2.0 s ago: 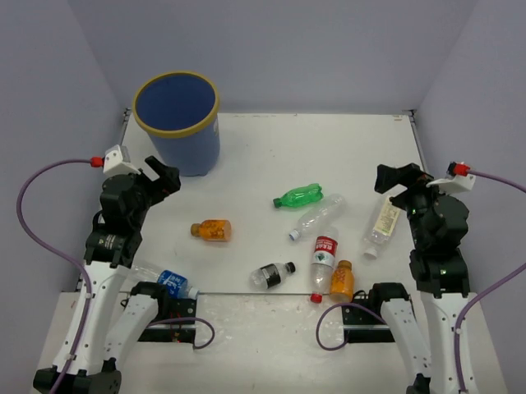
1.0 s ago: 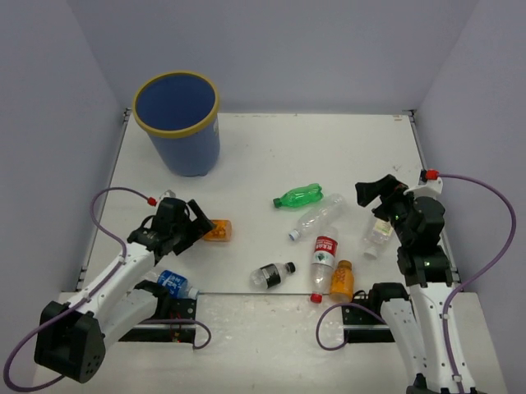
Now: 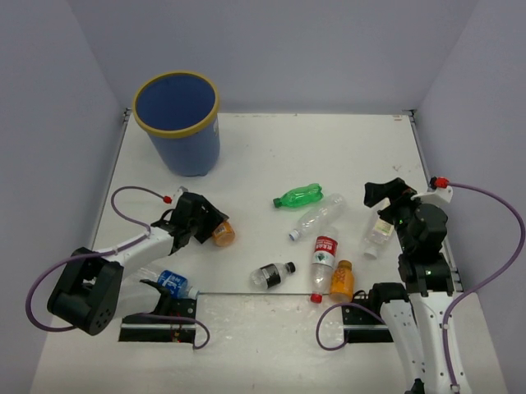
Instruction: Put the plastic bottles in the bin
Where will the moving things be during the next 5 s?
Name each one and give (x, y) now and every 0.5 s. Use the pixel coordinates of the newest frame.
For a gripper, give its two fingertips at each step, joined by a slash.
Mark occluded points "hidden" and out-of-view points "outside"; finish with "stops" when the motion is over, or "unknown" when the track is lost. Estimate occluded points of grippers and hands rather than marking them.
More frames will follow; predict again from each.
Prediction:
orange bottle: (219, 229) (236, 195) (209, 104) hidden hidden hidden hidden hidden hidden hidden hidden
small black-label bottle: (272, 275) (272, 275) (272, 275) (272, 275) (272, 275) (272, 275) (272, 275) hidden (264, 191) (225, 160) (184, 126)
robot's left gripper: (214, 230)/(226, 218) (230, 193)/(246, 188) (185, 94)/(206, 85) (160, 103)/(190, 89) (167, 119)/(197, 107) (232, 202)/(261, 210) (269, 262)/(283, 287) (267, 265)/(275, 278) (260, 197)/(275, 207) (165, 90)/(184, 84) (158, 98)/(189, 90)
robot's right gripper: (368, 183)/(391, 197) (370, 183)/(393, 197) (369, 183)/(392, 197) (367, 183)/(391, 198) (359, 184)/(382, 195) (353, 184)/(375, 194) (351, 185)/(373, 195) (349, 185)/(371, 196) (349, 182)/(371, 193) (325, 183)/(348, 187) (307, 190)/(331, 185)

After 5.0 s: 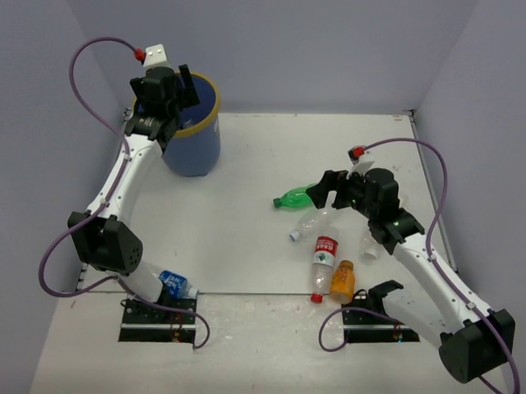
green bottle: (299, 196) (299, 196) (299, 197) (298, 198) (299, 193) (282, 172) (265, 200) (257, 179) (230, 148) (174, 101) hidden
robot's left gripper: (157, 98)/(188, 90) (159, 95)/(191, 89) (196, 197)/(221, 192) (191, 209)/(216, 201) (186, 206)/(211, 198) (217, 195)/(238, 195) (255, 185)/(274, 193) (264, 187)/(276, 192) (205, 99)/(225, 97) (148, 81)/(167, 75) (149, 83)/(181, 76)
robot's right gripper: (307, 190)/(332, 185) (308, 187)/(329, 164) (300, 193)/(310, 166) (301, 209)/(306, 186) (302, 201)/(305, 189) (285, 183)/(292, 170) (266, 210)/(271, 198) (264, 220)/(276, 198) (295, 189)/(321, 189) (340, 201)/(362, 219) (334, 214)/(355, 232)

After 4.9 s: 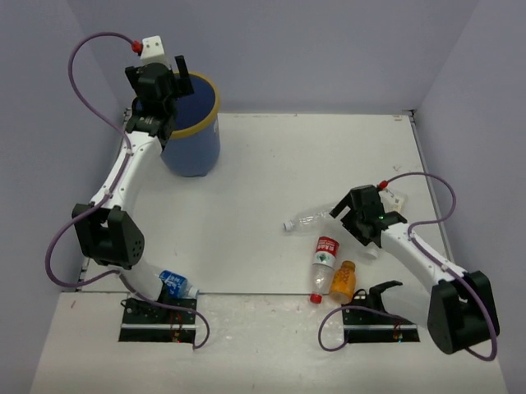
clear unlabelled bottle: (317, 218) (288, 204) (289, 236) (296, 248) (295, 251) (289, 246) (280, 232) (276, 228) (251, 166) (177, 89) hidden
robot's left gripper: (149, 83)/(181, 76) (143, 59)/(180, 57) (175, 117)/(204, 117) (168, 151)/(195, 150) (170, 169)/(196, 165) (180, 174)/(204, 171) (247, 200)/(264, 208) (264, 202)/(271, 206) (221, 132)/(232, 133) (141, 69)/(154, 63) (142, 70)/(177, 59)
robot's right gripper: (334, 214)/(355, 232) (320, 208)/(341, 226) (317, 191)/(342, 200) (298, 217)/(325, 225) (285, 236)/(313, 242) (277, 244)/(294, 243) (257, 230)/(269, 221) (258, 233)/(269, 222) (280, 221)/(306, 214) (297, 223)/(325, 223) (312, 238)/(340, 243)

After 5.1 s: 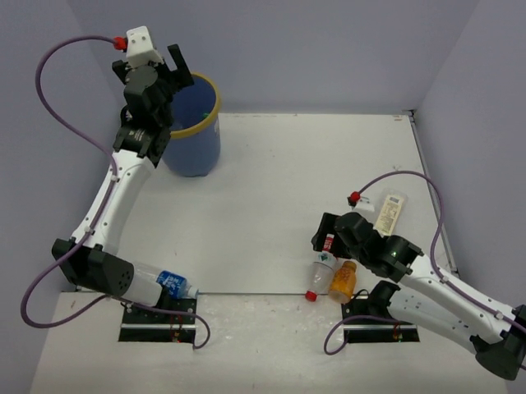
red-label bottle: (325, 263) (324, 263) (321, 262) (306, 235) (297, 222) (294, 213) (268, 176) (164, 62) (194, 110) (196, 109) (184, 117)
robot's left gripper: (145, 69)/(180, 59) (214, 129)/(240, 136) (219, 168)/(243, 174) (248, 199)/(262, 211) (288, 222)/(300, 237) (296, 227)/(298, 228) (270, 190)/(277, 192) (154, 62)/(164, 58) (148, 72)/(179, 63) (162, 54)/(196, 50) (208, 132)/(236, 136)
robot's right gripper: (313, 239)/(341, 245) (319, 250)/(347, 258) (314, 248)/(332, 253) (302, 224)/(316, 229) (291, 207)/(304, 213) (291, 202)/(311, 212) (335, 174)/(357, 191) (375, 183)/(396, 204) (382, 191)/(403, 212) (379, 201)/(400, 222) (370, 212)/(390, 232)

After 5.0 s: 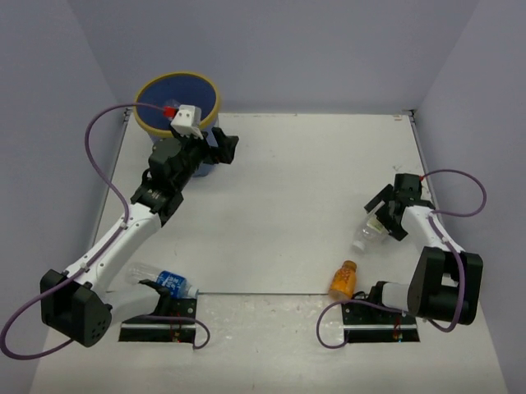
square clear bottle with cream label: (379, 222) (369, 215) (318, 208) (298, 218) (296, 228) (296, 230) (294, 217) (271, 184) (228, 93) (171, 58) (187, 116)
robot's left gripper: (208, 132)/(236, 137) (207, 160)/(233, 164) (242, 184)/(262, 195) (274, 198)/(285, 217) (285, 198)/(290, 222) (295, 205)/(297, 226) (290, 197)/(296, 218) (260, 175)/(278, 189) (197, 73)/(227, 76) (141, 45)/(171, 38) (146, 53)/(183, 51)
robot's right gripper: (370, 212)/(390, 232) (364, 204)/(382, 219) (306, 216)/(321, 208) (293, 235)/(299, 220) (293, 243)/(293, 227) (293, 247)/(292, 231) (292, 243)/(296, 224) (299, 231)/(312, 214) (313, 210)/(335, 206) (317, 208)/(341, 207) (308, 215)/(331, 209)

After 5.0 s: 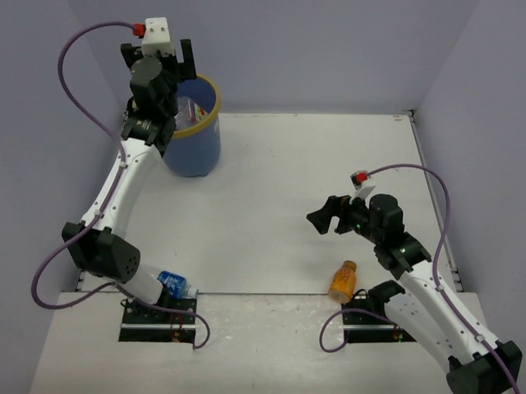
blue-label bottle: (162, 280) (162, 280) (162, 280) (160, 279) (162, 271) (193, 234) (232, 205) (240, 189) (242, 195) (218, 127) hidden
robot's left gripper: (146, 53)/(183, 51) (166, 111)/(200, 116) (172, 169)/(199, 169) (167, 177)/(195, 173) (166, 177)/(194, 173) (182, 175)/(208, 174) (198, 172)/(221, 174) (225, 175)/(244, 180) (242, 178)/(247, 179) (209, 113)/(221, 113) (129, 48)/(144, 41)
robot's right gripper: (308, 215)/(331, 209) (281, 236)/(299, 222) (198, 285)/(206, 259) (180, 304)/(186, 279) (182, 300)/(184, 291) (206, 266)/(211, 259) (251, 227)/(259, 222) (247, 223)/(254, 218) (249, 234)/(257, 225) (265, 222)/(290, 212) (286, 209)/(312, 206)

